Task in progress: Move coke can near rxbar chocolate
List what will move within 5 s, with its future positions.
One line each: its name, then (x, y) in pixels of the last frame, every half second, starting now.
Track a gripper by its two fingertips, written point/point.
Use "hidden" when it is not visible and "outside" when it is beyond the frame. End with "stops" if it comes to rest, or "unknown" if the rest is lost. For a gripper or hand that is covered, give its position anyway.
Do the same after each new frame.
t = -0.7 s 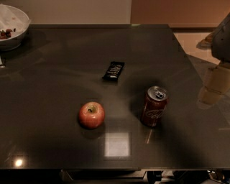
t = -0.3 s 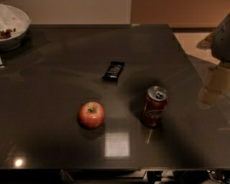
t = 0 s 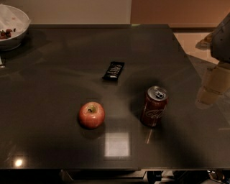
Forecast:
red coke can: (154, 106) (154, 106) (154, 106) (154, 106) (154, 106) (153, 105) (148, 97) (140, 83) (133, 74) (129, 69) (129, 69)
robot gripper: (200, 106)/(197, 46) (190, 113)/(187, 54) (179, 118)/(176, 62) (169, 122)/(166, 70) (158, 125)/(155, 77) (151, 116)/(149, 87) (144, 104)/(142, 81) (136, 90)/(136, 68) (129, 79)/(131, 59) (125, 73)/(128, 55) (125, 73)/(128, 55)

